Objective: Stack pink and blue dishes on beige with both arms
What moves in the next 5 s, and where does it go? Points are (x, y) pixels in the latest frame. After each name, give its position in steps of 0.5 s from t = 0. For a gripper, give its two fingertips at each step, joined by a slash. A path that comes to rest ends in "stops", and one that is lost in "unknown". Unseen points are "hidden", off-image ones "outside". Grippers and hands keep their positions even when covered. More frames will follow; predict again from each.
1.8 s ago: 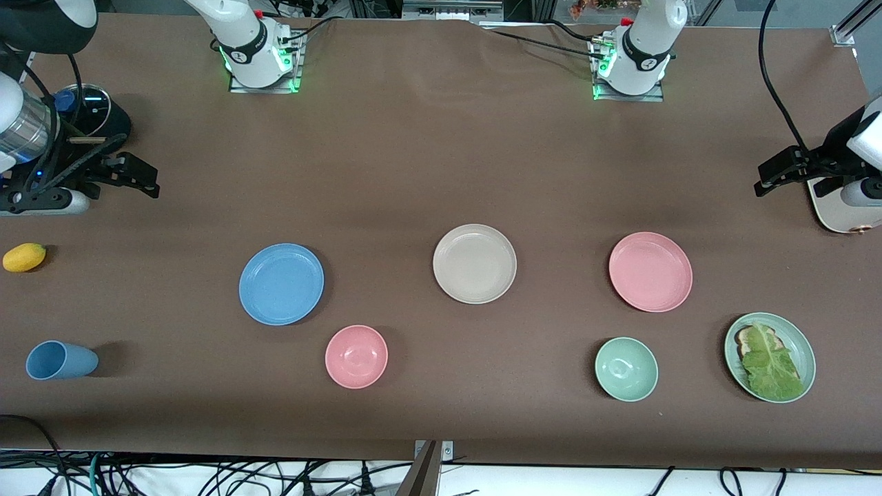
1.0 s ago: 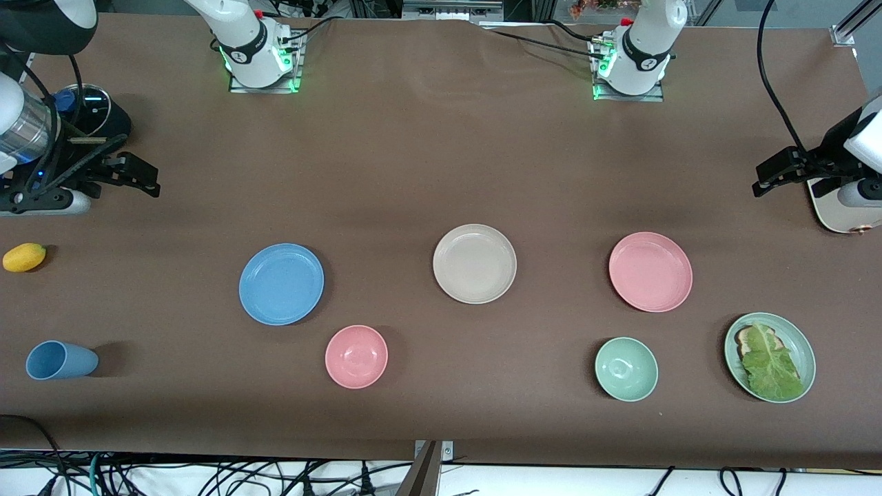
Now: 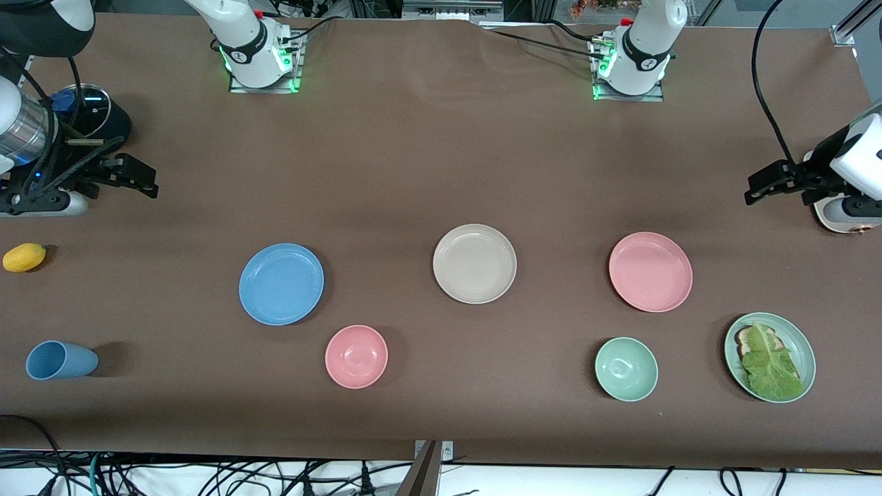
pink plate: (650, 271) (650, 271) (650, 271) (650, 271) (650, 271) (654, 270) (638, 276) (571, 282) (495, 269) (477, 264) (475, 263)
robot's left gripper: (748, 199)/(802, 199) (733, 211)/(783, 211) (690, 241)/(731, 241) (686, 267)/(723, 265) (672, 267)/(706, 267) (682, 267)/(692, 267) (678, 269)/(680, 269) (612, 270)/(614, 269) (526, 256)/(528, 256) (512, 251)/(520, 249) (540, 273)/(572, 262)
robot's right gripper: (100, 194)/(153, 193) (100, 194)/(153, 194) (100, 195)/(154, 194) (100, 195)/(153, 194) (100, 195)/(154, 194) (100, 195)/(154, 194) (108, 200)/(160, 199) (115, 203)/(166, 202) (134, 210)/(183, 208) (154, 226)/(200, 224) (163, 238)/(207, 236)

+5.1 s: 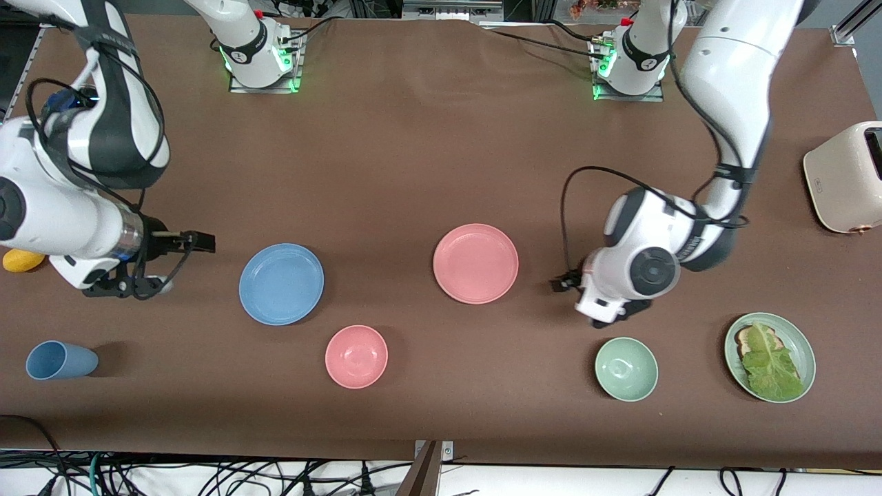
blue plate: (281, 284) (281, 284) (281, 284) (281, 284) (285, 276) (288, 260) (341, 250) (415, 244) (471, 242) (480, 250) (483, 256)
robot's left gripper: (562, 280)/(597, 265) (651, 286)/(688, 273) (694, 268)/(736, 260) (733, 234)/(782, 228) (740, 214)/(792, 214) (743, 214)/(795, 214) (742, 213)/(795, 215) (743, 213)/(797, 215) (759, 203)/(815, 204) (770, 202)/(826, 202) (746, 194)/(802, 197)
robot's right gripper: (168, 250)/(212, 248) (199, 283)/(238, 281) (224, 280)/(259, 278) (236, 273)/(261, 272) (248, 273)/(250, 273) (236, 266)/(238, 266) (297, 246)/(299, 246) (398, 227)/(400, 227) (432, 229)/(434, 229) (440, 237)/(442, 237) (444, 246)/(445, 246)

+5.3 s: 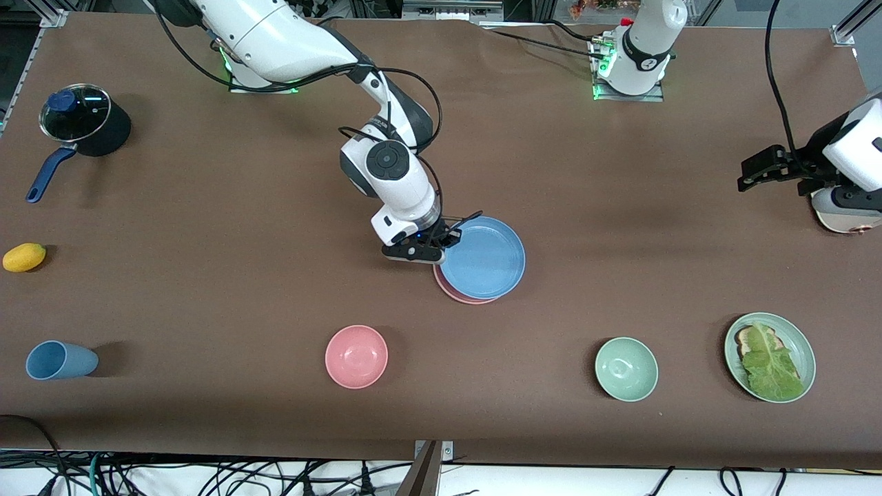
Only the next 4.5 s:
robot's left gripper: (741, 185)/(797, 189) (779, 179)/(841, 179) (802, 195)/(867, 194) (766, 210)/(825, 212) stops
robot's right gripper: (441, 249)/(442, 249) (438, 249)/(442, 250) (424, 251)/(448, 254) (359, 267)/(400, 270) (261, 272)/(305, 277) (158, 227)/(207, 232) (115, 197)/(164, 201) (108, 179)/(160, 182) (110, 179)/(161, 181) unknown

